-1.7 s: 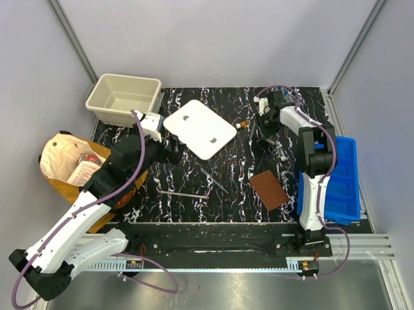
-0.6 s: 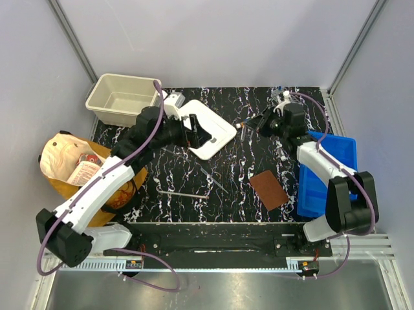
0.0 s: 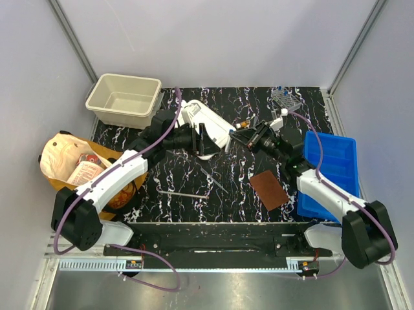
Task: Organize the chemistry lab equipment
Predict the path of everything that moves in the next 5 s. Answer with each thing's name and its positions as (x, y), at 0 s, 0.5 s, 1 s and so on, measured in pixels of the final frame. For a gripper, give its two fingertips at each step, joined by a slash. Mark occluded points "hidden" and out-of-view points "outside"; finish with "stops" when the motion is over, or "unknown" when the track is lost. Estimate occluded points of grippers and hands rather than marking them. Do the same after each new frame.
blue-capped test tube: (228, 141) (228, 143) (225, 145) (223, 147) (223, 149) (224, 151) (224, 152) (223, 152) (226, 147) (248, 118) hidden
robot's left gripper: (213, 148)/(221, 150) (218, 150)/(226, 151) (222, 152)/(226, 153) (222, 155)/(224, 155) (222, 160)/(223, 162) (220, 161)/(222, 163) (220, 161)/(222, 163) (220, 160)/(221, 162) (217, 157)/(223, 163) (191, 146)/(208, 160) (175, 147)/(195, 160)
robot's right gripper: (231, 134)/(231, 135) (232, 136)/(233, 137) (225, 140)/(225, 141) (224, 142)/(227, 144) (231, 142)/(235, 142) (229, 147)/(232, 147) (227, 145)/(229, 145) (226, 144)/(227, 144) (227, 146)/(227, 146) (255, 110)/(256, 110) (303, 97)/(303, 97)

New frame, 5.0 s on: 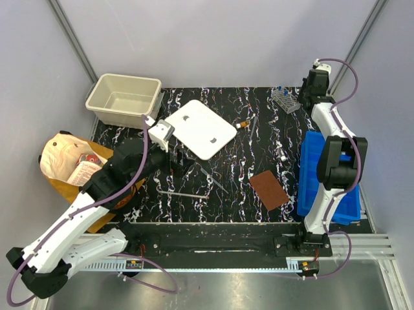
robot's left gripper: (174, 147)/(194, 159) (169, 145)/(190, 156) (168, 145)/(190, 156) (168, 145)/(190, 156) (168, 145)/(190, 156) (168, 145)/(190, 156) (167, 145)/(189, 156) (161, 144)/(184, 153) stops
robot's right gripper: (303, 97)/(304, 97) (303, 91)/(304, 91) (298, 93)/(299, 94) (296, 95)/(297, 95) (292, 98)/(292, 98) (290, 100)/(292, 100) (286, 99)/(294, 100) (279, 117)/(288, 119) (276, 143)/(286, 145) (276, 153)/(284, 153) (279, 154)/(282, 154)

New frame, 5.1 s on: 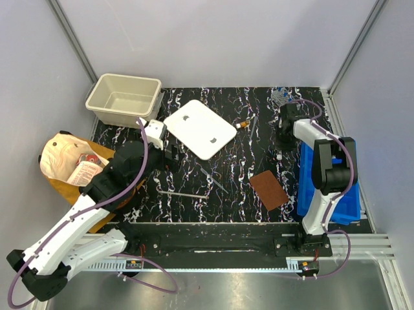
clear vial with white cap: (279, 154) (311, 145) (323, 147) (324, 151) (322, 151) hidden (323, 152) stops
robot's left gripper: (161, 144)/(184, 153) (167, 131)/(191, 138) (164, 139)/(187, 146) stops
robot's right gripper: (278, 152)/(282, 152) (310, 127)/(313, 130) (329, 142)/(331, 145) (327, 146)/(330, 151) (327, 128)/(332, 134) (264, 109)/(276, 115) (244, 111)/(254, 116) (241, 120)/(251, 125) (241, 121)/(246, 124) (242, 116)/(245, 117) (239, 110)/(247, 112)

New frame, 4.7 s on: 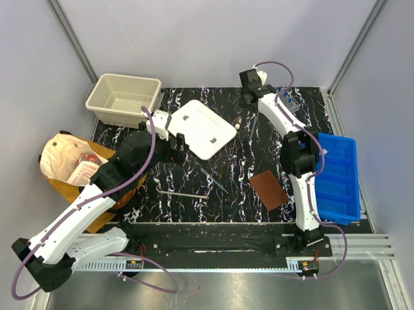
amber vial with white cap: (238, 123) (239, 123) (241, 124) (244, 121) (276, 117) (312, 137) (319, 148) (313, 148) stops
robot's left gripper: (164, 138)/(188, 145) (165, 139)/(188, 146) (165, 139)/(188, 146) (165, 139)/(188, 146) (165, 139)/(188, 146) (165, 139)/(188, 146) (165, 139)/(188, 146) (165, 139)/(188, 146) (165, 139)/(188, 146) (161, 138)/(185, 145) (144, 137)/(169, 140)
robot's right gripper: (241, 107)/(248, 109) (238, 116)/(246, 118) (239, 122)/(244, 123) (242, 121)/(245, 121) (269, 108)/(273, 109) (321, 137)/(324, 139) (322, 146)/(325, 148) (320, 148)/(326, 153) (312, 126)/(319, 131) (248, 130)/(256, 131) (216, 166)/(223, 164)

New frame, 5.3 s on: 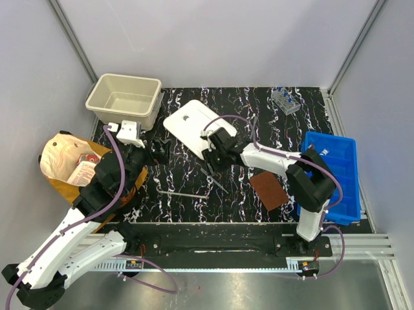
clear plastic pipette: (214, 180) (214, 180) (215, 181) (227, 165) (277, 148) (303, 158) (322, 165) (323, 167) stops
robot's right gripper: (209, 174)/(216, 170) (208, 177)/(213, 174) (212, 175)/(212, 175) (224, 158)/(224, 158) (291, 132)/(291, 132) (332, 160)/(332, 160) (337, 163)/(337, 163) (337, 167)/(337, 168) (335, 157)/(337, 161) (299, 115)/(303, 118) (261, 119)/(265, 120)

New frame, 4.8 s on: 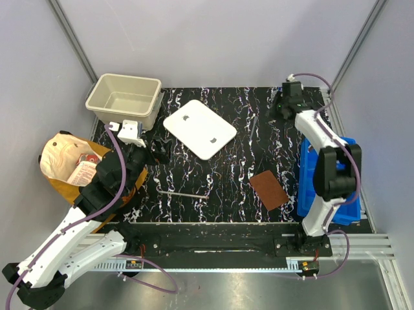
clear plastic pipette: (253, 129) (253, 129) (253, 129) (254, 131) (263, 135) (288, 145) (316, 159) (322, 164) (325, 168) (324, 169) hidden
robot's right gripper: (268, 115)/(273, 117) (258, 118)/(262, 119) (254, 118)/(258, 119) (256, 123)/(257, 123) (264, 128)/(265, 128) (301, 130)/(303, 131) (330, 156)/(330, 158) (337, 161)/(337, 162) (339, 165)/(340, 168) (336, 157)/(337, 163) (284, 131)/(288, 133)

